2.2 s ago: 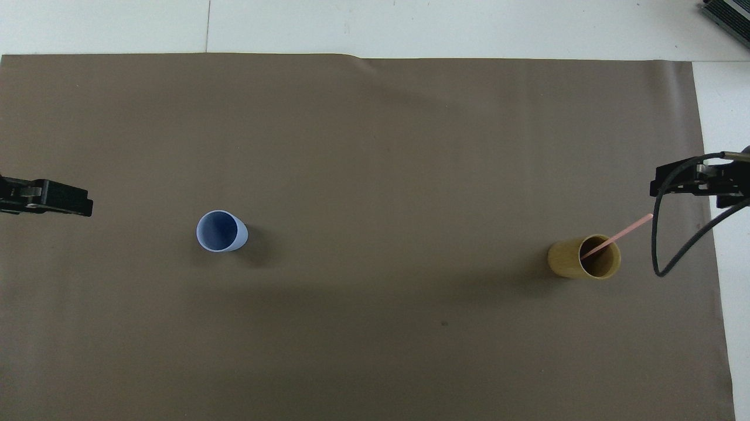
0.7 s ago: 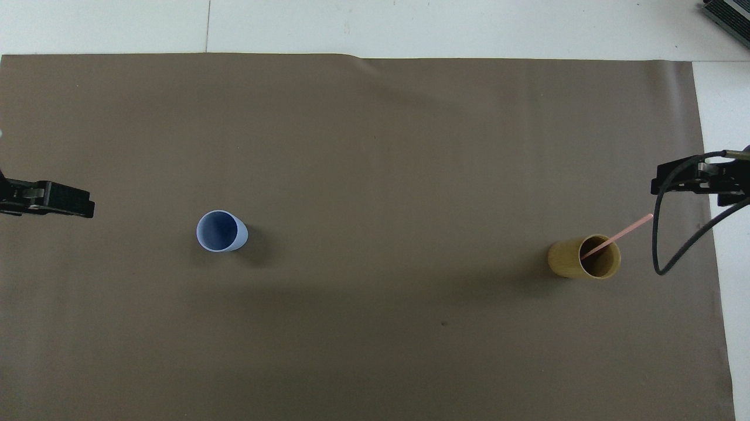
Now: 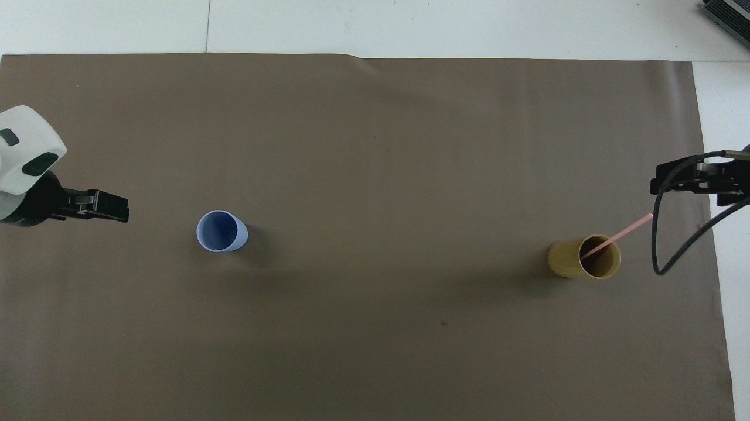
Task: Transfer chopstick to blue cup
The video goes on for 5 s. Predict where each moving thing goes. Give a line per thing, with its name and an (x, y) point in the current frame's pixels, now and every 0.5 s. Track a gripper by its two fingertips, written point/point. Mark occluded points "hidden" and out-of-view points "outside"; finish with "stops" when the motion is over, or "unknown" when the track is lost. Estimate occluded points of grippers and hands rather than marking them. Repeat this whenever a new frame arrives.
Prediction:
blue cup: (221, 232) (221, 232) (221, 232) (221, 232) (222, 230) (233, 220) (276, 217) (358, 231) (377, 238) stops
robot's left gripper: (121, 213)/(62, 212) (160, 213)/(107, 216) (213, 220)/(167, 225) (218, 226)/(174, 232) (209, 230)/(198, 231) (214, 218)/(212, 218) (298, 219)/(295, 219) (338, 229)/(335, 229) (360, 236)/(357, 236) (364, 238)/(362, 238) (375, 240)/(350, 240)
robot's right gripper: (716, 196)/(655, 185) (716, 196)/(655, 185) (715, 196)/(654, 185) (715, 196)/(655, 185) (718, 192)/(658, 181) (717, 187)/(656, 179) (716, 187)/(656, 180) (717, 186)/(656, 179) (709, 178)/(651, 175) (675, 185)/(630, 187) (648, 205)/(617, 208)

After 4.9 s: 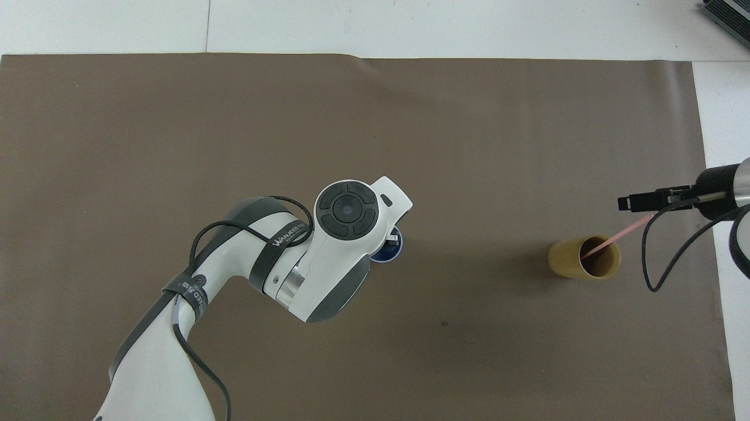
pink chopstick: (609, 241) (609, 241) (608, 233) (645, 236) (601, 241) (507, 224) (451, 219) (418, 226) (404, 231) (396, 231) (394, 227)
robot's left gripper: (372, 240)/(353, 240) (356, 218)/(309, 220) (260, 186)/(209, 191) (181, 186)/(127, 183) (134, 189)/(78, 184) (93, 201)/(29, 194) (91, 203)/(26, 197) (78, 205)/(10, 198) stops
robot's right gripper: (651, 203)/(617, 206) (629, 211)/(625, 211) (634, 208)/(631, 208) (678, 198)/(674, 198) (646, 202)/(642, 201) (565, 193)/(561, 189) (490, 181)/(486, 177) (448, 195)/(444, 192) (432, 207)/(428, 204) (433, 213)/(413, 200) (492, 204)/(447, 176)

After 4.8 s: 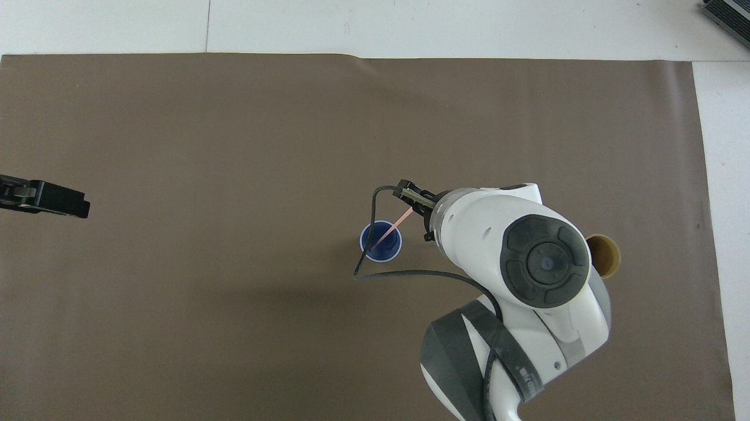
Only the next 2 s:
robot's right gripper: (450, 212)/(412, 186) (590, 204)/(537, 182) (673, 201)/(609, 194) (714, 187)/(649, 180) (714, 188)/(650, 182)

